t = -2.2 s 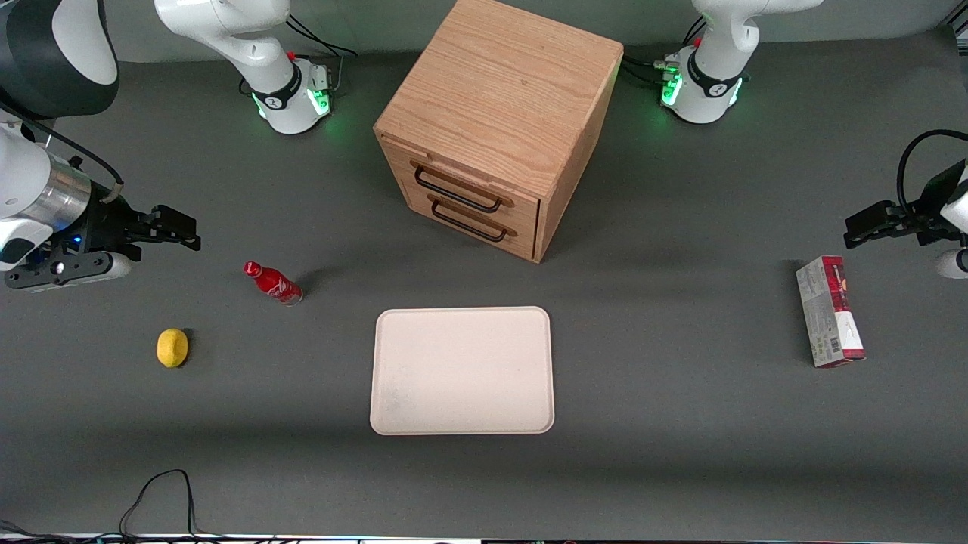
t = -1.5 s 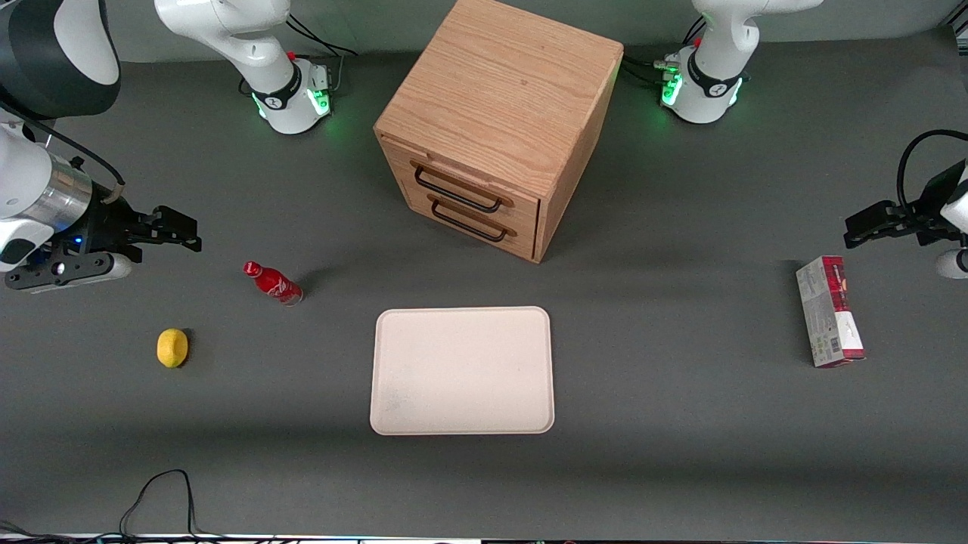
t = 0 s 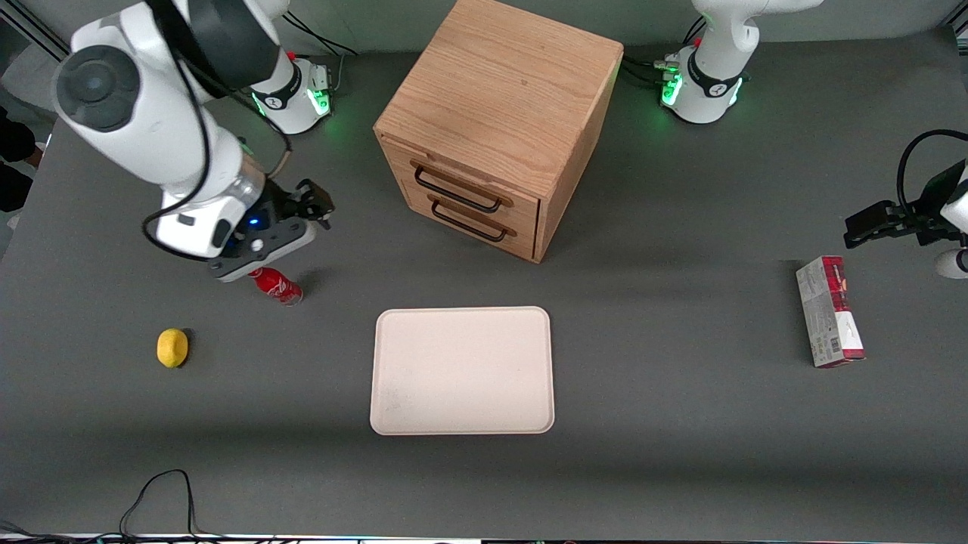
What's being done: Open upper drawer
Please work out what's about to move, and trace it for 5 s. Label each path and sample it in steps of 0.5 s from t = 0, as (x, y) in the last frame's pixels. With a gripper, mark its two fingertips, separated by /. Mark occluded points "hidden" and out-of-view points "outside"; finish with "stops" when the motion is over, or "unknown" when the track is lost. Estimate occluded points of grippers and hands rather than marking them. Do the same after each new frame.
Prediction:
gripper: (273, 252)/(325, 225) (350, 232)/(391, 195) (400, 233)/(428, 189) (415, 237)/(440, 194) (434, 224)/(457, 180) (435, 225)/(457, 182) (434, 229)/(456, 186) (433, 232)/(455, 191) (434, 235)/(457, 194) (432, 239)/(454, 198) (425, 250)/(448, 209)

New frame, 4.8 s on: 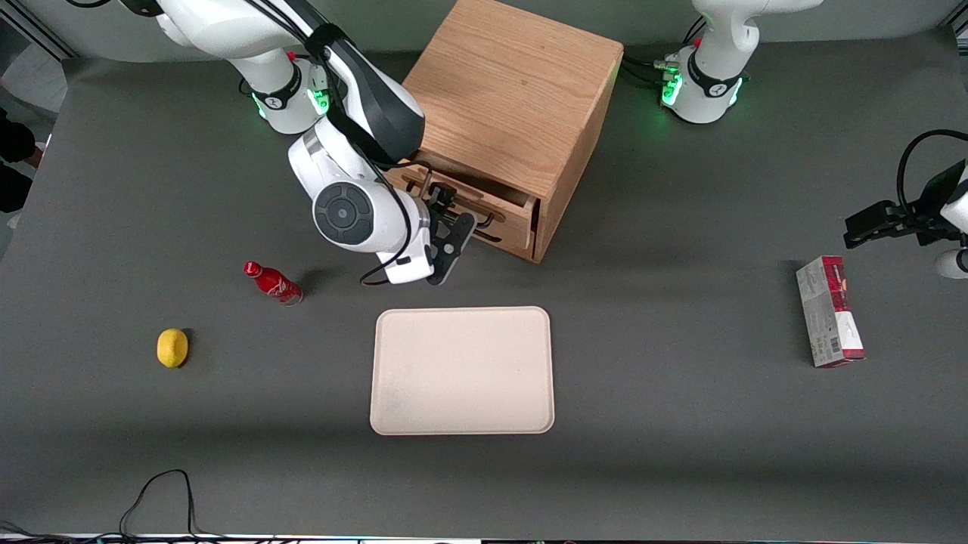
wooden upper drawer with black handle: (482, 145) (477, 155) (473, 163) (467, 175) (462, 182) (458, 189) (455, 196) (452, 201) (450, 206) (447, 212) (443, 219)
gripper: (427, 247)/(450, 206) (420, 258)/(444, 217) (416, 267)/(440, 227) (410, 279)/(436, 239) (404, 289)/(429, 248) (397, 298)/(423, 258) (392, 307)/(418, 266) (387, 314)/(413, 273) (386, 320)/(412, 279) (379, 327)/(406, 286) (373, 334)/(400, 294)

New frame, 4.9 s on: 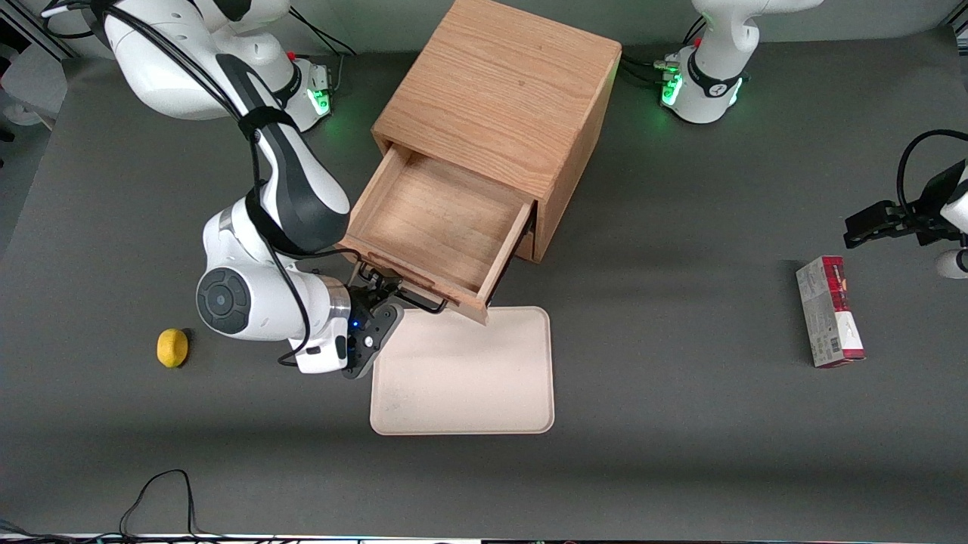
wooden upper drawer with black handle: (443, 218) (440, 224) (436, 231) (432, 238) stops
gripper: (374, 333)/(401, 293) (370, 340)/(398, 300) (363, 347)/(392, 307) (355, 352)/(385, 313) (348, 360)/(378, 320) (320, 361)/(352, 321) (232, 327)/(270, 290) (161, 273)/(206, 244) (129, 251)/(178, 235) (107, 244)/(160, 229) (114, 215)/(169, 199)

